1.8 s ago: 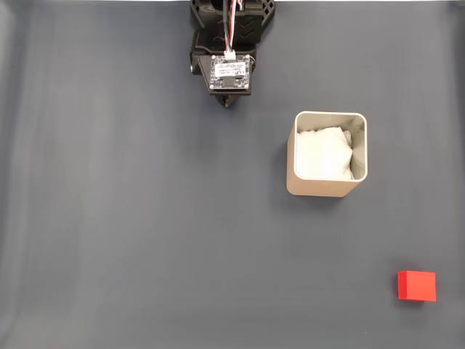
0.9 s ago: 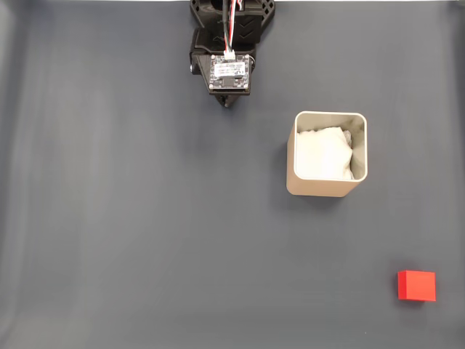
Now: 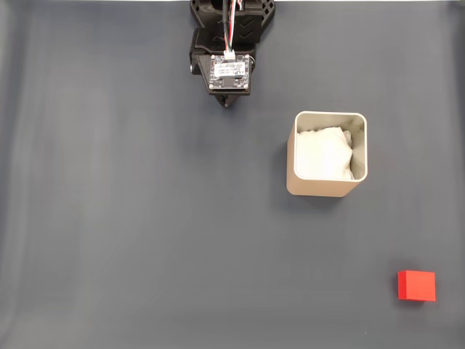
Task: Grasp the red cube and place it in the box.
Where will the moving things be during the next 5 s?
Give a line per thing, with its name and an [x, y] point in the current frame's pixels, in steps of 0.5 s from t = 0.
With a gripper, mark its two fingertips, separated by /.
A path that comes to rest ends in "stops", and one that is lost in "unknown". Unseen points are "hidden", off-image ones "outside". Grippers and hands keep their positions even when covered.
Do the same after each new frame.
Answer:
black robot gripper: [225, 106]/[228, 107] [225, 106]/[228, 107] [223, 113]/[226, 114] [221, 129]/[225, 130] [262, 135]/[267, 135] [314, 138]/[318, 137] [376, 133]/[382, 130] [406, 169]/[413, 166] [392, 209]/[412, 203] [393, 239]/[423, 226] [398, 265]/[437, 246]

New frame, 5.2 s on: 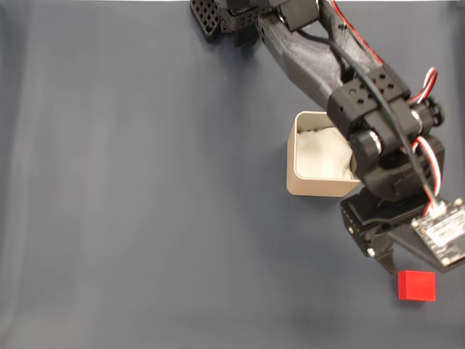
black robot gripper: [395, 274]/[439, 252] [384, 278]/[433, 256] [389, 289]/[435, 265] [390, 291]/[435, 266] [390, 293]/[436, 268] [391, 294]/[436, 270] [390, 294]/[435, 270] [389, 294]/[435, 270] [390, 294]/[432, 274] [390, 294]/[428, 279] [391, 298]/[426, 284]

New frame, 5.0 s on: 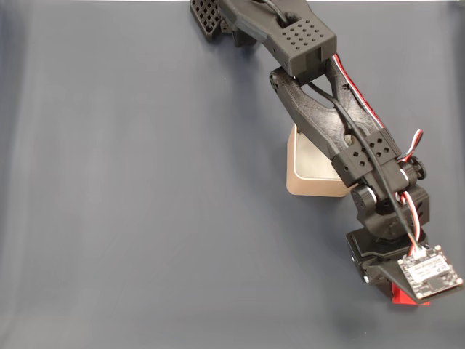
red cube: [411, 289] [411, 289] [408, 291] [407, 293] [405, 282] [402, 255] [407, 236] [403, 211] [381, 173] [360, 147] [339, 139]
black robot gripper: [391, 298]/[426, 284] [392, 302]/[426, 289] [390, 300]/[424, 289] [391, 301]/[423, 290] [390, 292]/[421, 278] [386, 264]/[416, 249] [390, 247]/[422, 230] [384, 223]/[419, 205] [363, 186]/[399, 168] [342, 160]/[378, 143] [321, 152]/[356, 136]

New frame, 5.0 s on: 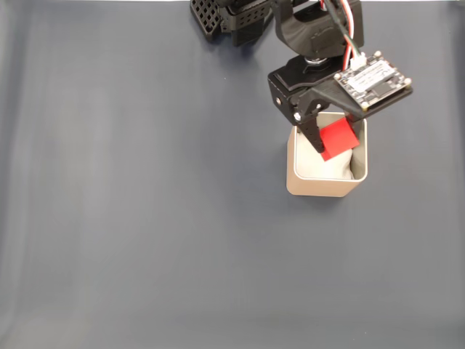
red cube: [339, 139] [333, 136] [339, 140] [324, 157] [321, 161] stops
black robot gripper: [321, 152]/[356, 136] [317, 149]/[352, 132] [323, 153]/[359, 137] [315, 155]/[376, 126] [313, 156]/[381, 122] [312, 156]/[381, 120] [310, 159]/[335, 149] [271, 159]/[277, 159] [234, 149]/[241, 150] [230, 134]/[235, 135] [225, 119]/[230, 120]

